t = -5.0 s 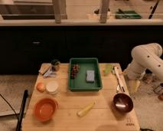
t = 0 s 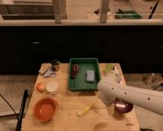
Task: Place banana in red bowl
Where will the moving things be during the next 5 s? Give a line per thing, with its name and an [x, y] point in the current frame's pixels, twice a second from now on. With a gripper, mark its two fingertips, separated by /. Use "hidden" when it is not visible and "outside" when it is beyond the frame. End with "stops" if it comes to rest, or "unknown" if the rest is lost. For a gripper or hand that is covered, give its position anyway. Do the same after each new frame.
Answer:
robot gripper: [98, 97]/[112, 114] [98, 97]/[111, 114] [97, 98]/[110, 115] [96, 99]/[109, 115] [95, 99]/[108, 115] [94, 100]/[107, 116] [94, 100]/[106, 116] [93, 101]/[105, 116] [92, 102]/[104, 117] [91, 102]/[104, 117] [90, 103]/[103, 117]

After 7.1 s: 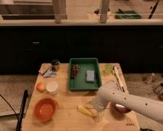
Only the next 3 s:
yellow banana: [86, 111] [86, 111] [86, 111] [88, 109] [90, 106] [93, 103] [94, 101]
robot gripper: [90, 103]/[98, 120] [89, 102]/[92, 121] [84, 102]/[81, 115] [85, 101]/[83, 113] [87, 100]/[85, 111] [89, 99]/[87, 108] [90, 99]/[88, 106]

